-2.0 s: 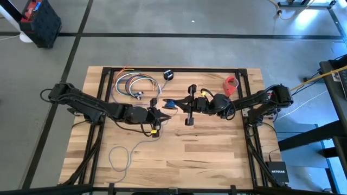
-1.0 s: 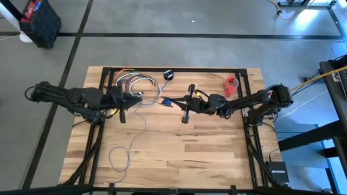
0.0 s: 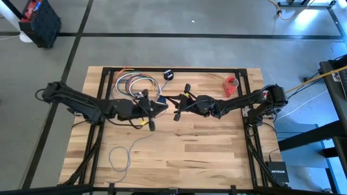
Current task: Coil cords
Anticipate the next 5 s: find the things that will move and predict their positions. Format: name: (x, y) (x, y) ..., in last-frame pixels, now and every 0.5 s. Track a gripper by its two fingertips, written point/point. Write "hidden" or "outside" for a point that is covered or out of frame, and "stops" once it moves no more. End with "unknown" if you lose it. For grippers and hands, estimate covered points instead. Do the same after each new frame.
blue cord winder: (162, 100) (162, 99) (162, 98) (163, 99) (163, 101) (164, 102) (163, 102) (163, 101) (165, 101) (170, 100) (173, 99)
robot's left gripper: (168, 106)/(168, 107) (170, 109)/(170, 109) (169, 110)/(169, 110) (166, 114)/(167, 115) (162, 116)/(162, 116) (146, 108)/(146, 108) (143, 99)/(143, 99) (161, 104)/(161, 104) (173, 110)/(173, 110) (172, 112)/(172, 112) (170, 113)/(170, 113)

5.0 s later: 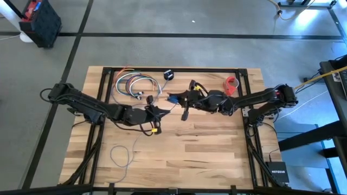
blue cord winder: (173, 99) (173, 99) (173, 102) (170, 101) (169, 100) (169, 105) (169, 107) (168, 107) (167, 107) (167, 107) (166, 94)
robot's left gripper: (170, 113)/(170, 113) (166, 114)/(166, 114) (151, 104)/(151, 104) (147, 95)/(147, 95) (151, 100)/(151, 100) (160, 104)/(161, 109) (165, 108)/(165, 109) (164, 108)/(164, 108) (163, 109)/(163, 109) (163, 109)/(163, 109) (155, 107)/(156, 113)
robot's right gripper: (170, 94)/(170, 94) (170, 95)/(170, 95) (170, 100)/(170, 99) (169, 98)/(169, 98) (168, 96)/(169, 96) (167, 102)/(167, 101) (167, 104)/(167, 104) (166, 105)/(167, 102) (168, 106)/(169, 103) (168, 105)/(168, 105) (170, 92)/(170, 92)

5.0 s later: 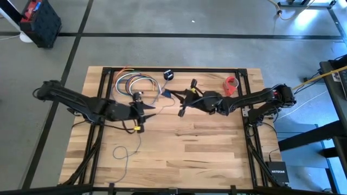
blue cord winder: (166, 94) (166, 94) (166, 94) (166, 96) (167, 100) (167, 102) (166, 101) (166, 101) (165, 99) (164, 95) (164, 95)
thin grey cord: (139, 136) (140, 136) (140, 136) (139, 136) (137, 136) (137, 137) (140, 140) (142, 143) (142, 142) (143, 140) (142, 139)
robot's left gripper: (155, 107)/(156, 113) (164, 108)/(166, 112) (166, 105)/(167, 108) (164, 104)/(164, 104) (153, 99)/(153, 99) (144, 89)/(144, 89) (157, 98)/(157, 98) (170, 105)/(170, 105) (172, 109)/(172, 109) (169, 113)/(170, 119) (163, 111)/(164, 117)
robot's right gripper: (170, 92)/(170, 92) (171, 91)/(171, 91) (170, 92)/(170, 92) (170, 93)/(170, 92) (170, 98)/(170, 98) (171, 103)/(171, 102) (170, 100)/(170, 100) (170, 98)/(170, 98) (168, 96)/(168, 96) (168, 95)/(168, 94) (168, 93)/(168, 93)

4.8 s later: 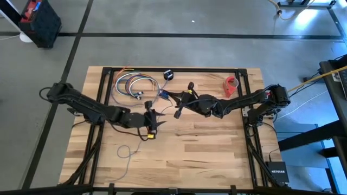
blue cord winder: (164, 95) (164, 95) (164, 96) (163, 100) (163, 103) (164, 106) (165, 109) (164, 107) (163, 105) (166, 109) (163, 104)
thin grey cord: (143, 139) (142, 138) (141, 138) (140, 138) (141, 139) (140, 140) (139, 140) (136, 140) (133, 140) (133, 138) (136, 134)
robot's left gripper: (166, 116)/(166, 121) (163, 109)/(164, 114) (163, 110)/(164, 111) (168, 116)/(168, 116) (161, 108)/(161, 108) (170, 112)/(170, 112) (151, 109)/(151, 109) (149, 108)/(149, 108) (148, 108)/(148, 108) (143, 104)/(143, 104) (143, 97)/(143, 97)
robot's right gripper: (168, 93)/(168, 93) (168, 93)/(168, 93) (168, 93)/(168, 93) (166, 96)/(166, 95) (166, 103)/(166, 103) (166, 104)/(166, 104) (168, 107)/(168, 107) (167, 105)/(167, 104) (166, 103)/(166, 103) (168, 108)/(168, 108) (168, 102)/(168, 101)

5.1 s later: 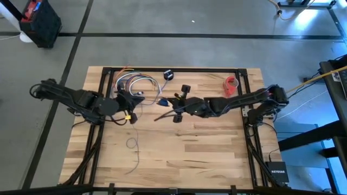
blue cord winder: (163, 102) (158, 101) (157, 101) (159, 99) (162, 95) (164, 92) (164, 93) (164, 93) (164, 93) (165, 97) (166, 102)
thin grey cord: (137, 133) (144, 136) (145, 137) (146, 135) (148, 132) stops
robot's left gripper: (144, 97)/(144, 97) (164, 105)/(164, 106) (168, 111)/(168, 111) (168, 110)/(168, 110) (169, 111)/(169, 114) (163, 114)/(164, 119) (166, 111)/(167, 116) (166, 113)/(166, 119) (165, 108)/(166, 113) (167, 111)/(167, 112) (159, 106)/(159, 107)
robot's right gripper: (168, 99)/(168, 99) (163, 97)/(163, 97) (161, 95)/(162, 95) (163, 93)/(163, 93) (165, 89)/(165, 89) (167, 90)/(167, 90) (167, 90)/(168, 90) (167, 90)/(168, 90) (167, 91)/(168, 90) (167, 91)/(167, 91) (170, 100)/(170, 100)

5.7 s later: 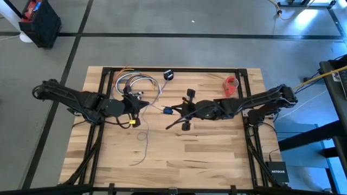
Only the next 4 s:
blue cord winder: (168, 111) (160, 103) (158, 102) (159, 102) (162, 102) (165, 99) stops
thin grey cord: (147, 130) (148, 131) (152, 129) (153, 129) (154, 129) (156, 127) stops
robot's left gripper: (149, 102)/(149, 102) (157, 104)/(157, 104) (167, 110)/(167, 110) (167, 112)/(167, 112) (165, 111)/(165, 111) (166, 111)/(166, 112) stops
robot's right gripper: (171, 107)/(171, 107) (165, 100)/(165, 100) (161, 97)/(162, 96) (163, 95)/(163, 95) (167, 98)/(167, 97) stops

